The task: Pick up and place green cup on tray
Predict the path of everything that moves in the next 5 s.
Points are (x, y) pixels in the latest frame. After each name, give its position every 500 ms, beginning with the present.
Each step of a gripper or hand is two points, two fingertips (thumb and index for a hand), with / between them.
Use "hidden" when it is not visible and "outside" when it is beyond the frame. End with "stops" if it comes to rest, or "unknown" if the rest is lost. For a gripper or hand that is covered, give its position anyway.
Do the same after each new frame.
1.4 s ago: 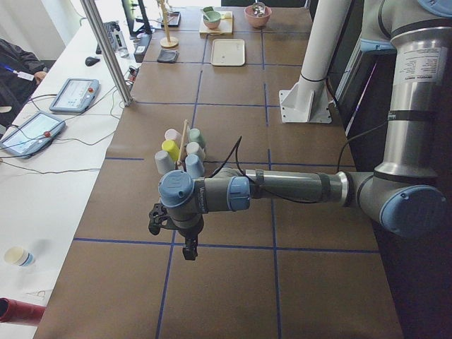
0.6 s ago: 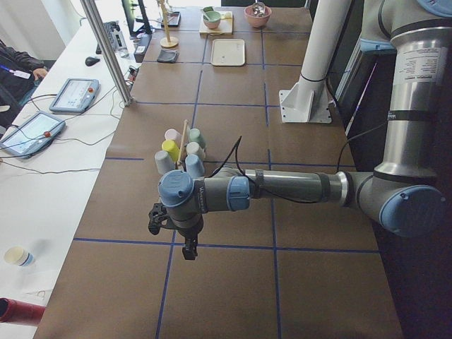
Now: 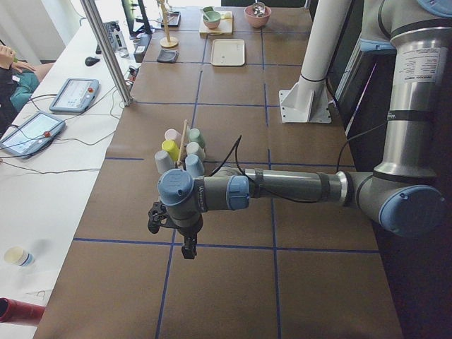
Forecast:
small bright green tool: (15, 59) (36, 57) (57, 56) (74, 55) (78, 54) stops
hand on the right: (23, 69)/(35, 69) (41, 63)/(51, 63) (60, 58)/(68, 57) (75, 54)/(83, 52) (79, 54)/(87, 53) outside outside outside outside outside outside
robot's right gripper: (225, 1)/outside (222, 2)/outside (220, 6)/(220, 1) (220, 18)/(221, 13) (224, 28)/(225, 23) (225, 38)/(226, 32) (228, 41)/(229, 35) (229, 42)/(230, 36) (230, 43)/(231, 38) (230, 43)/(231, 39) (230, 42)/(230, 42)

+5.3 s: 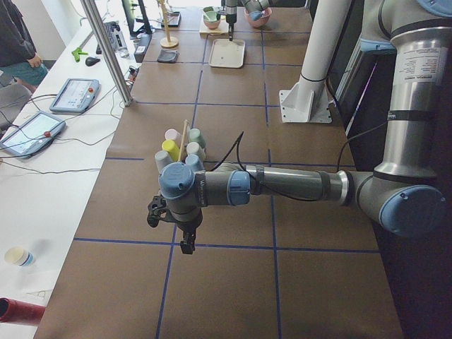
cream tray: (227, 54) (222, 50) (217, 47) (217, 57) (222, 82) (223, 92) (224, 98) (225, 103) stops
hand on the left: (41, 61)/(38, 67) (39, 63)/(36, 69) (38, 65)/(35, 71) (39, 67)/(36, 72) (42, 67)/(39, 73) (32, 78)/(30, 84) (19, 92)/(18, 98) (6, 107)/(6, 112) (6, 107)/(8, 111) stops
robot's left gripper: (192, 249)/(197, 223) (191, 249)/(197, 223) (191, 249)/(196, 223) (190, 248)/(195, 222) (190, 248)/(195, 222) (190, 248)/(195, 222) (190, 248)/(195, 222) (183, 240)/(189, 215) (166, 197)/(178, 176) (183, 158)/(198, 143) (185, 127)/(203, 125)
robot's right gripper: (231, 41)/(231, 41) (230, 31)/(231, 30) (226, 28)/(226, 28) (221, 48)/(221, 48) (228, 69)/(228, 69) (230, 79)/(230, 79) (231, 81)/(231, 81) (227, 79)/(228, 76) (217, 64)/(220, 60) (214, 46)/(216, 40) (214, 37)/(216, 30)

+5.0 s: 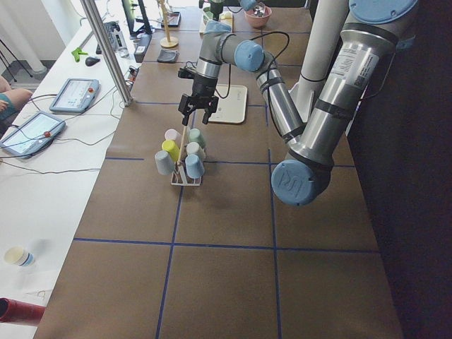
hand on the right: outside outside outside outside (38, 46)/(42, 49) (23, 39)/(24, 39) (7, 32)/(3, 27) (5, 34)/(1, 30) (3, 36)/(0, 32) (3, 36)/(0, 32) (3, 33)/(0, 29)
hand on the left: (6, 103)/(7, 107) outside outside outside (26, 101)/(25, 107) (25, 102)/(24, 108) (24, 103)/(24, 108) (26, 99)/(27, 105) (28, 97)/(29, 102) stops
robot's left gripper: (185, 125)/(204, 125) (191, 115)/(210, 125) (199, 114)/(215, 127) (198, 113)/(212, 126) (201, 117)/(213, 128) (202, 126)/(213, 136) (200, 129)/(211, 139) (194, 132)/(204, 142) (190, 134)/(201, 144) (188, 137)/(199, 147) (188, 139)/(196, 148)

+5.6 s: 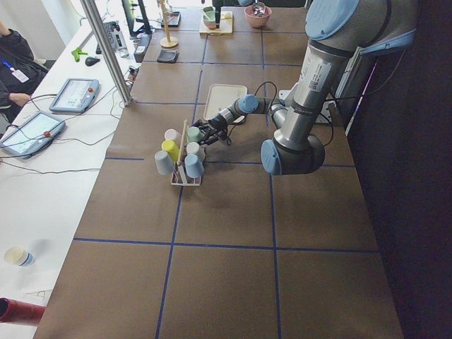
green cup: (196, 136) (195, 132) (194, 127) (192, 118) (190, 108) (191, 99) (204, 94) (217, 91) (221, 85) (222, 78) (221, 81)
robot's left gripper: (188, 138)/(195, 146) (188, 135)/(195, 142) (188, 130)/(196, 137) (187, 125)/(194, 133) (183, 116)/(190, 125) (183, 97)/(191, 107) (195, 93)/(205, 104) (210, 90)/(219, 97) (213, 81)/(222, 84) (214, 77)/(223, 76) (215, 78)/(223, 75)

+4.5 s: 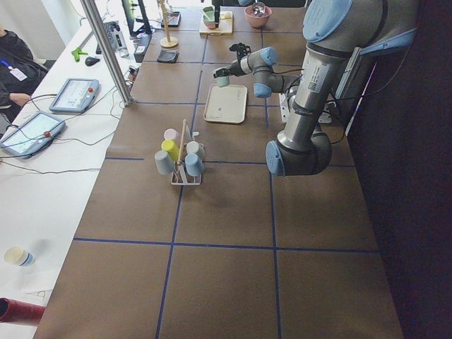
green cup: (222, 78) (221, 81) (221, 84) (221, 89) (220, 92) (220, 93) stops
hand on the right: (3, 31)/(0, 28) (3, 31)/(0, 28) (3, 31)/(0, 28) (2, 32)/(0, 29) (2, 31)/(0, 27) (3, 27)/(2, 20) (3, 26)/(2, 18) (3, 24)/(2, 16) (3, 20)/(2, 12) (3, 16)/(3, 8) (2, 16)/(2, 8)
robot's left gripper: (214, 77)/(223, 76) (215, 78)/(223, 74) (215, 87)/(223, 82) (215, 94)/(223, 89) stops

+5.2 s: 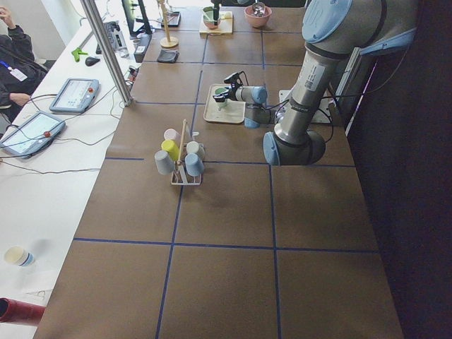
hand on the right: (2, 16)/(1, 8) (2, 29)/(0, 25) (2, 31)/(0, 27) stops
robot's left gripper: (214, 97)/(225, 89) (214, 89)/(225, 81) (209, 71)/(220, 64) (192, 66)/(205, 59) (167, 88)/(181, 77) (150, 142)/(162, 124) (157, 195)/(170, 175) (183, 225)/(190, 202) (188, 227)/(194, 203) (190, 232)/(197, 208) (199, 245)/(207, 220)
robot's right gripper: (216, 27)/(217, 20) (216, 26)/(217, 20) (216, 26)/(217, 19) (215, 25)/(216, 18) (214, 21)/(215, 15) (213, 19)/(215, 13) (212, 14)/(214, 9) (211, 7)/(212, 2) (217, 1)/outside stops

